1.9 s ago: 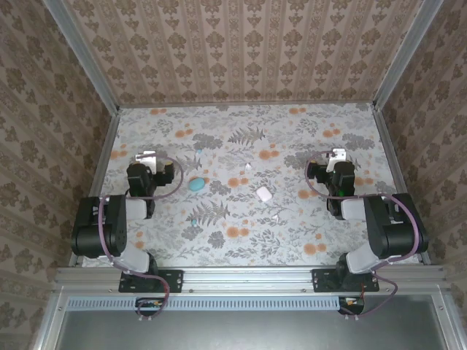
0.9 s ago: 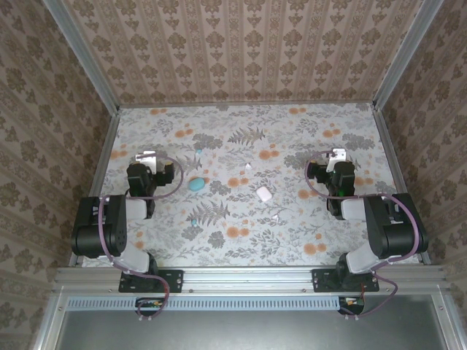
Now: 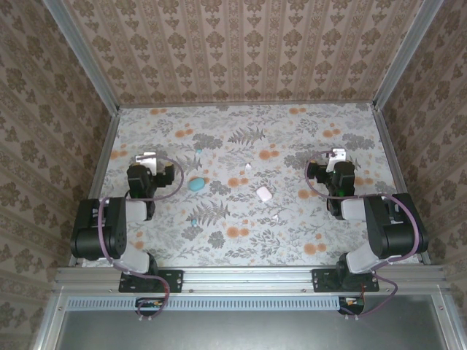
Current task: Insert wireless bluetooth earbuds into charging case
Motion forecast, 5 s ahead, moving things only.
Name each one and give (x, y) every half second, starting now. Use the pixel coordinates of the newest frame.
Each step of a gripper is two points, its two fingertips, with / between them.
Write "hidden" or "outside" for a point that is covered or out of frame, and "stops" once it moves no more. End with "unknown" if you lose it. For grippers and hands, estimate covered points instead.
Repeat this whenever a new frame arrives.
robot's left gripper: (144, 163)/(169, 163) (128, 159)/(155, 153) (179, 187)/(204, 185) (206, 190)/(230, 192) (204, 192)/(228, 192) (203, 193)/(224, 192) (207, 177)/(222, 180) (245, 177)/(254, 183) (248, 182)/(255, 185) (248, 180)/(253, 182) (252, 185)/(254, 185)
robot's right gripper: (313, 157)/(339, 157) (313, 140)/(339, 142) (263, 195)/(286, 190) (256, 201)/(276, 192) (255, 200)/(270, 192) (259, 199)/(267, 194) (254, 185)/(261, 177) (254, 189)/(260, 179) (254, 191)/(260, 180) stops

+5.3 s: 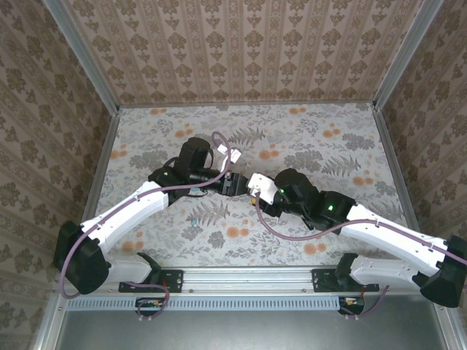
white charging case: hidden hidden hidden hidden (235, 182) (232, 181) (229, 181) (224, 182) (219, 188) (216, 191) (214, 192)
robot's left gripper: (250, 186)/(255, 187) (252, 189)/(253, 189) (233, 182)/(235, 183) (232, 184)/(233, 185) (234, 183)/(235, 185) (234, 183)/(235, 184) (232, 183)/(233, 185) (219, 185)/(221, 187) (215, 192)/(217, 194) (213, 195)/(214, 196) (211, 196)/(213, 198)
robot's right gripper: (253, 193)/(258, 182) (253, 193)/(259, 182) (255, 180)/(269, 163) (241, 182)/(253, 169) (240, 175)/(252, 164) (242, 172)/(252, 163) (240, 160)/(251, 153) (242, 151)/(256, 150) (240, 164)/(254, 165) stops

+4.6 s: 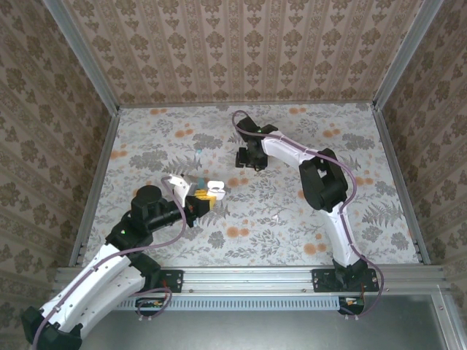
white charging case: (215, 191) (214, 193) (216, 194) (220, 195) (225, 196) (231, 189) (236, 178) (236, 171) (235, 169) stops
robot's left gripper: (212, 195)/(214, 196) (211, 196)/(213, 198) (211, 198)/(212, 199) (210, 198)/(212, 200) (216, 200)/(217, 202) (230, 196)/(232, 198) (234, 182)/(236, 184) (235, 176)/(237, 178) (234, 174)/(236, 176) stops
robot's right gripper: (240, 162)/(253, 163) (240, 163)/(251, 164) (242, 163)/(250, 163) (249, 169)/(254, 169) (263, 187)/(269, 186) (267, 169)/(273, 170) (258, 155)/(265, 155) (244, 157)/(250, 158) (237, 161)/(242, 161) (234, 161)/(239, 161) (232, 162)/(237, 162)

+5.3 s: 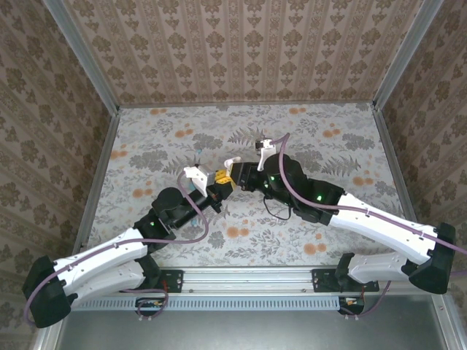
robot's left gripper: (232, 172)/(234, 174) (230, 173)/(233, 175) (230, 172)/(232, 174) (229, 172)/(232, 174) (227, 171)/(229, 173) (227, 171)/(230, 173) (226, 170)/(228, 171) (227, 171)/(229, 173) (226, 172)/(228, 174) (222, 173)/(224, 174) (224, 179)/(225, 181)
robot's right gripper: (230, 164)/(236, 163) (228, 166)/(234, 165) (227, 166)/(233, 165) (228, 169)/(233, 167) (224, 172)/(230, 169) (218, 176)/(230, 168) (216, 173)/(231, 166) (220, 168)/(235, 162) (218, 171)/(228, 168) (224, 170)/(228, 169) (230, 173)/(231, 171)

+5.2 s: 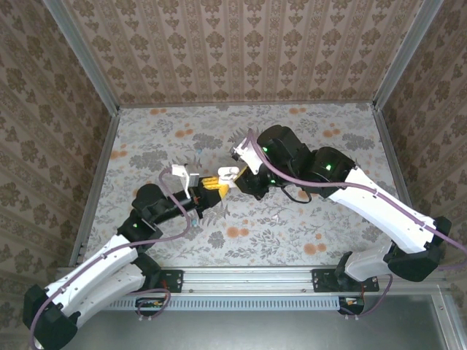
white charging case: (228, 176) (229, 180) (231, 183) (232, 187) (232, 190) (231, 190) (233, 191) (233, 190) (231, 187) stops
white earbud: (229, 178) (230, 180) (231, 183) (232, 187) (232, 189) (231, 190) (235, 191) (236, 191) (235, 190) hidden hidden
robot's left gripper: (225, 182)/(227, 184) (230, 188)/(231, 190) (231, 191)/(232, 193) (233, 196)/(234, 198) (234, 199)/(235, 201) (232, 199)/(233, 202) (231, 197)/(232, 199) (229, 194)/(230, 196) stops
robot's right gripper: (234, 178)/(235, 175) (236, 179)/(238, 176) (232, 187)/(233, 184) (232, 193)/(233, 188) (232, 198)/(233, 191) (232, 200)/(234, 189) (234, 198)/(238, 184) (238, 179)/(245, 169) (229, 179)/(232, 175) (225, 186)/(227, 182) (226, 186)/(228, 183)

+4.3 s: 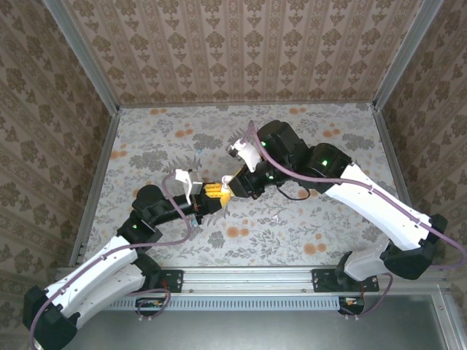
white charging case: (229, 185) (229, 185) (229, 186) (229, 186) (226, 187) (219, 187) (216, 190) (216, 191) (215, 191) (219, 189) (222, 187)
white earbud: hidden hidden hidden hidden (230, 188) (223, 188) (220, 191) (220, 192) (220, 192) (223, 190) (226, 188)
robot's left gripper: (228, 190)/(229, 192) (228, 191)/(229, 193) (228, 191)/(228, 193) (226, 191)/(227, 193) (225, 192)/(226, 194) (213, 193)/(215, 195) (213, 195)/(215, 197) (213, 197)/(215, 199) (213, 196)/(214, 198) (213, 196)/(214, 198) (218, 194)/(219, 196)
robot's right gripper: (226, 184)/(228, 180) (225, 186)/(227, 183) (227, 185)/(230, 181) (230, 186)/(233, 181) (240, 179)/(246, 173) (268, 194)/(277, 193) (270, 212)/(281, 211) (268, 212)/(278, 211) (268, 215)/(277, 213) (272, 214)/(276, 213) (272, 189)/(276, 188)

